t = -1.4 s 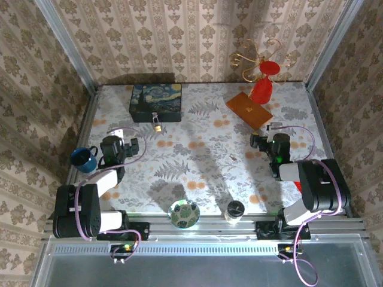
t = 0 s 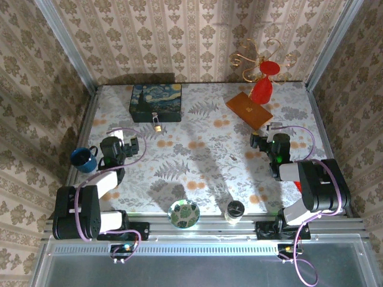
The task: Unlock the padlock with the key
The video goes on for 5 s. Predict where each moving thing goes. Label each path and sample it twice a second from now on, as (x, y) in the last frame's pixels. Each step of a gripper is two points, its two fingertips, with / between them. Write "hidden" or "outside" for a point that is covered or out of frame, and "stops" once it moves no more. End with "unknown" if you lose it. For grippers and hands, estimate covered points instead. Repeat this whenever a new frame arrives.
Starry Night tin box: (156, 103) (156, 103) (156, 103) (156, 103) (156, 103) (156, 103) (156, 103) (157, 105) (159, 108) (167, 118) (176, 129)
brass padlock: (157, 125) (157, 125) (157, 125) (157, 125) (157, 125) (157, 125) (157, 125) (158, 127) (159, 130) (166, 139) (174, 150)
robot's left gripper: (111, 141)/(132, 138) (107, 138)/(129, 135) (102, 139)/(125, 135) (100, 130)/(121, 121) (110, 112)/(129, 104) (121, 103)/(134, 97) (128, 105)/(140, 101) (131, 104)/(142, 102) (134, 109)/(142, 107) (147, 126)/(155, 123) (152, 139)/(161, 136)
robot's right gripper: (256, 133)/(276, 133) (259, 129)/(280, 129) (262, 136)/(285, 138) (245, 144)/(268, 144) (200, 131)/(222, 127) (177, 114)/(197, 111) (174, 102)/(191, 102) (171, 107)/(184, 107) (172, 109)/(184, 109) (188, 125)/(199, 124) (194, 133)/(206, 133)

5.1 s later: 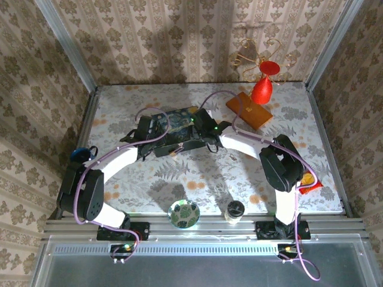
robot's left gripper: (151, 139)/(162, 135) (143, 129)/(164, 125) (163, 149)/(179, 149) (172, 149)/(188, 150) (172, 149)/(190, 149) (166, 147)/(186, 146) (164, 147)/(184, 146) (164, 147)/(184, 145) (164, 148)/(183, 147) (162, 148)/(182, 146) (161, 146)/(180, 144)
robot's right gripper: (192, 133)/(206, 132) (191, 129)/(210, 127) (224, 149)/(244, 149) (232, 152)/(252, 154) (232, 156)/(248, 156) (228, 153)/(240, 154) (232, 155)/(241, 156) (236, 159)/(244, 160) (237, 161)/(242, 162) (239, 161)/(240, 162) (235, 155)/(236, 155)

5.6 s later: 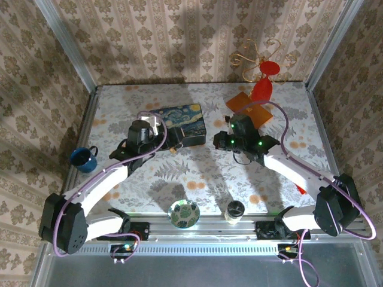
small metal key: hidden hidden hidden (193, 128) (193, 128) (193, 128) (196, 128) (201, 128) stops
robot's left gripper: (165, 135)/(181, 132) (183, 134)/(193, 144) (193, 129)/(198, 136) (194, 126)/(198, 131) (194, 127)/(197, 130) (196, 129)/(196, 129) (191, 125)/(191, 125) (199, 124)/(199, 124) (203, 125)/(203, 125) (202, 124)/(202, 124) (201, 123)/(201, 123)
robot's right gripper: (215, 140)/(215, 140) (200, 125)/(200, 125) (194, 126)/(194, 126) (193, 126)/(193, 126) (193, 126)/(193, 126) (194, 125)/(194, 126) (198, 125)/(203, 127) (206, 125)/(212, 127) (204, 127)/(209, 130) (204, 129)/(207, 132) (204, 129)/(204, 129)

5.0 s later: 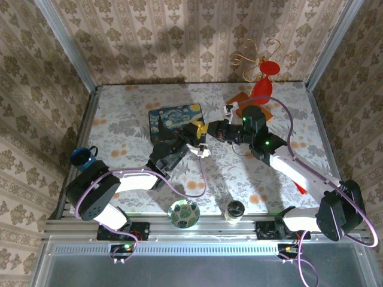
small metal key: (202, 127) (203, 127) (198, 129) (194, 130) (188, 126) (186, 126) (185, 126) (185, 126) (182, 127) (168, 129) (162, 143)
robot's left gripper: (201, 123)/(201, 123) (175, 117)/(193, 132) (148, 113)/(166, 120) (180, 124)/(185, 126) (181, 122)/(185, 125) (183, 123)/(185, 125) (181, 122)/(183, 123) (183, 123)/(183, 123) (178, 124)/(178, 124) (167, 130)/(168, 130) (162, 144)/(162, 144)
robot's right gripper: (204, 129)/(204, 129) (206, 125)/(207, 125) (205, 124)/(205, 124) (197, 128)/(197, 128) (191, 124)/(191, 124) (189, 124)/(189, 124) (188, 125)/(188, 125) (188, 125)/(188, 125) (190, 127)/(192, 125) (182, 143)/(188, 136) (173, 148)/(177, 141)

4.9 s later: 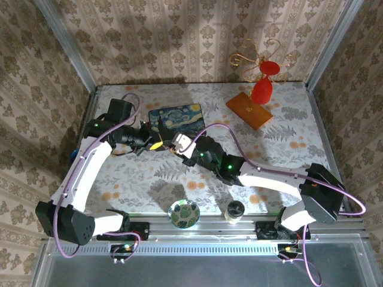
small metal key: (162, 142) (163, 145) (164, 146) (164, 146) (170, 143) (185, 138) (214, 137) (221, 143) (216, 146) stops
robot's left gripper: (162, 143)/(162, 143) (162, 146)/(162, 145) (162, 145)/(163, 145) (162, 145)/(163, 145) (162, 145)/(162, 145) (151, 144)/(161, 131) (142, 151)/(157, 139) (157, 157)/(178, 156) (168, 151)/(188, 156) (170, 147)/(189, 154) (172, 149)/(188, 153)
robot's right gripper: (176, 146)/(180, 140) (167, 154)/(170, 147) (166, 153)/(169, 148) (167, 150)/(168, 147) (168, 148)/(168, 148) (176, 144)/(177, 144) (217, 140)/(218, 139) (223, 146)/(223, 146) (218, 150)/(218, 150) stops

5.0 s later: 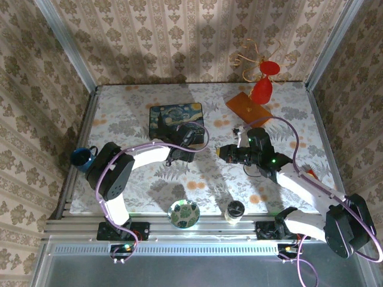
Starry Night tin box: (177, 125) (177, 125) (177, 125) (177, 125) (177, 125) (180, 125) (185, 126) stops
small metal key: (215, 148) (215, 148) (215, 147) (214, 147) (214, 147) (214, 154) (214, 159) (213, 158) (209, 158) (206, 156) (205, 155)
robot's left gripper: (173, 148)/(189, 153) (172, 151)/(184, 153) (174, 151)/(184, 152) (174, 151)/(184, 151) (175, 149)/(183, 149) (177, 150)/(183, 150) (195, 147)/(201, 146) (199, 150)/(203, 148) (200, 150)/(204, 148) stops
robot's right gripper: (217, 152)/(218, 152) (217, 152)/(217, 152) (216, 150)/(216, 150) (215, 150)/(215, 150) (215, 150)/(215, 150) (215, 155)/(216, 155) (216, 163)/(216, 163) (214, 161)/(215, 161) (211, 160)/(212, 160) (208, 159)/(208, 159) (207, 159)/(208, 159)

